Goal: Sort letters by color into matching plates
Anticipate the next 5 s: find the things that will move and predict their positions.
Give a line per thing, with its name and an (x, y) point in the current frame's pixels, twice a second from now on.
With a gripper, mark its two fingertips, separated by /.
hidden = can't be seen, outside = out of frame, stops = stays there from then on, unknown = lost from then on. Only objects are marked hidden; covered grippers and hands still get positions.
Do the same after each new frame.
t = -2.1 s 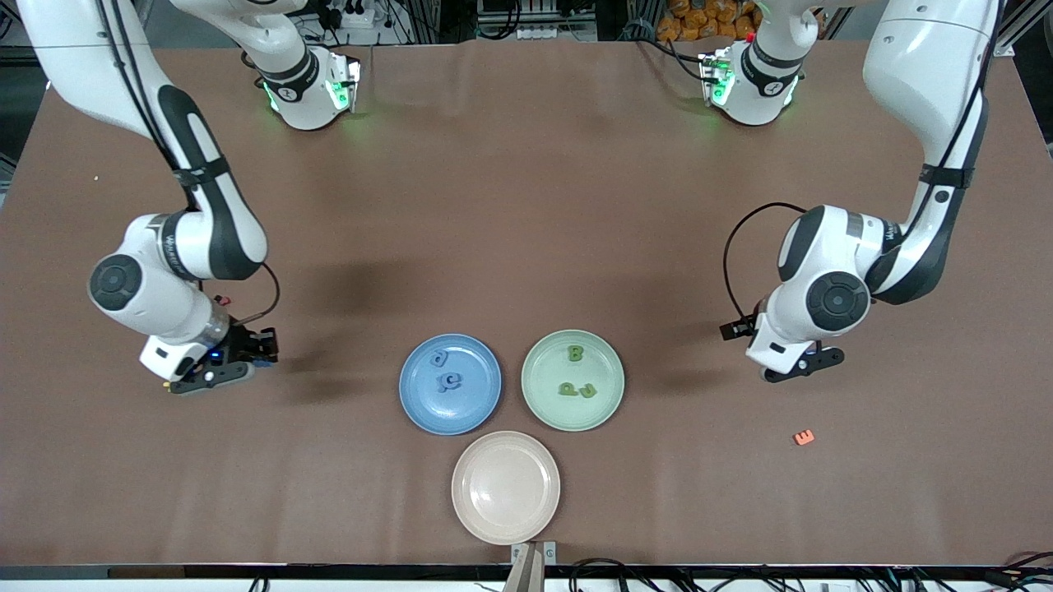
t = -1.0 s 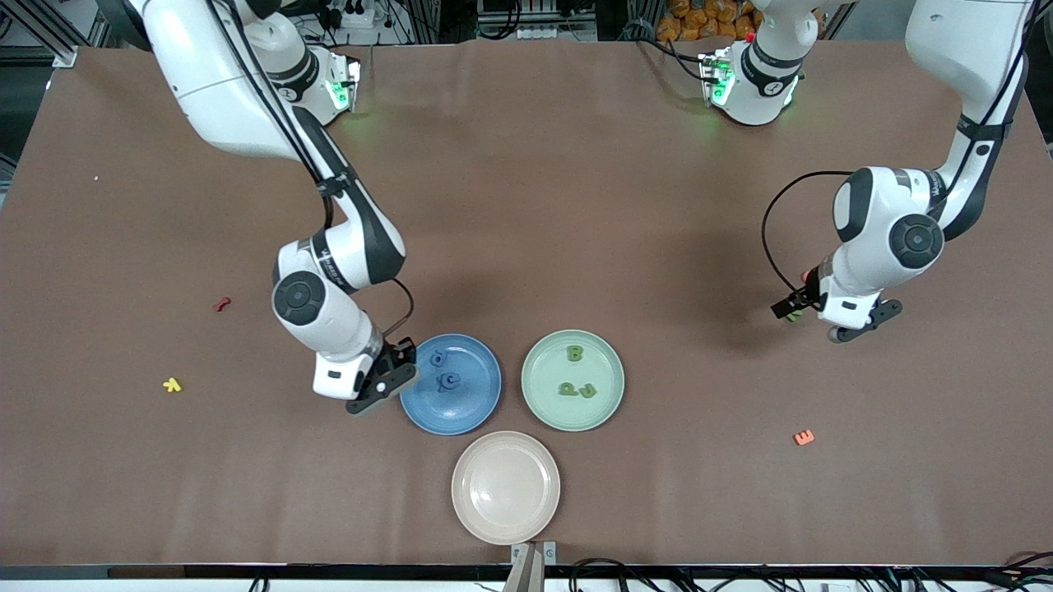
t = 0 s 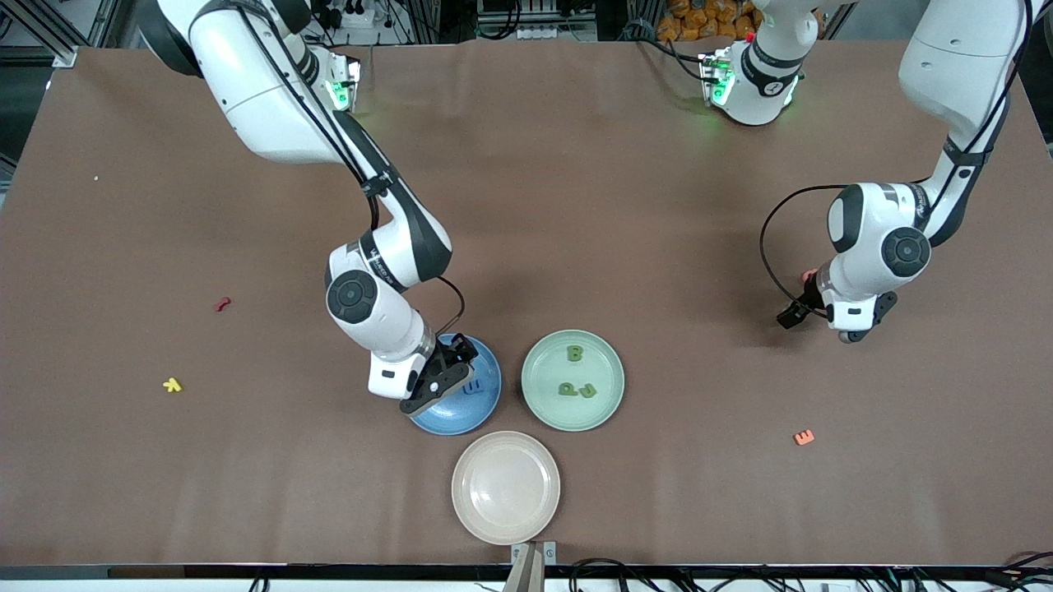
robot's left gripper: (782, 319)/(808, 290) (780, 322)/(806, 293) (782, 321)/(799, 302) (785, 319)/(796, 307) (771, 340)/(781, 330) (727, 362)/(738, 354) (674, 363)/(686, 356) (621, 348)/(632, 339) (589, 344)/(600, 331) (589, 354)/(612, 321) (634, 379)/(665, 352)
robot's right gripper: (435, 392)/(470, 368) (390, 406)/(430, 379) (290, 431)/(334, 405) (201, 437)/(250, 414) (126, 397)/(179, 375) (41, 331)/(106, 316) (14, 260)/(83, 256) (38, 229)/(104, 236) (38, 245)/(104, 253) (36, 247)/(102, 256) (25, 246)/(91, 256)

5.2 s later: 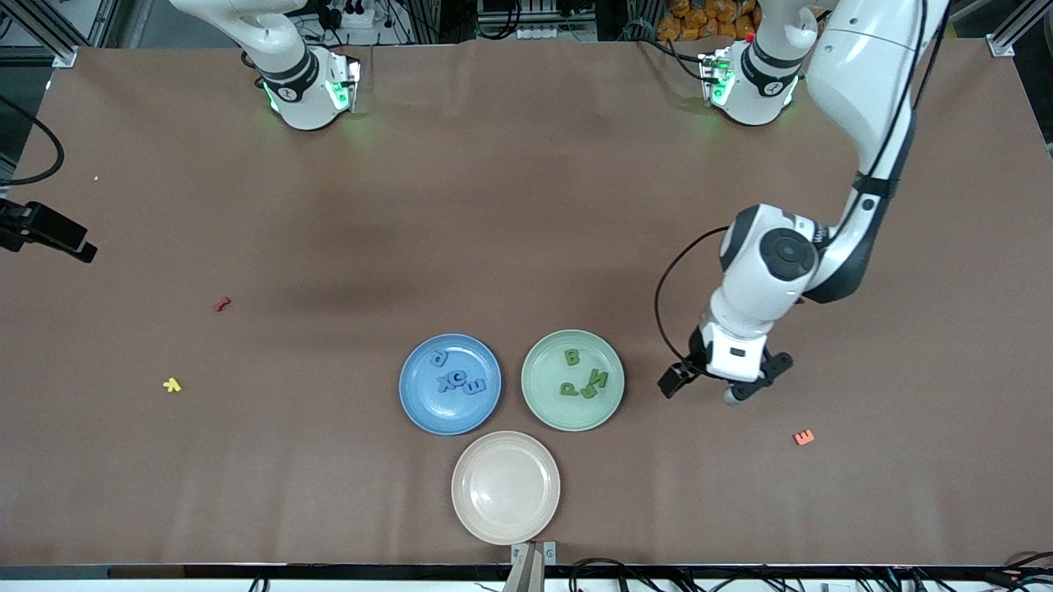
robot's left gripper: (667, 394)/(701, 371) (716, 365)/(765, 361) (759, 326)/(813, 326) (757, 282)/(810, 280) (757, 247)/(808, 243) (760, 236)/(810, 232) (782, 243)/(835, 239) (817, 242)/(878, 237) (839, 221)/(905, 217) stops

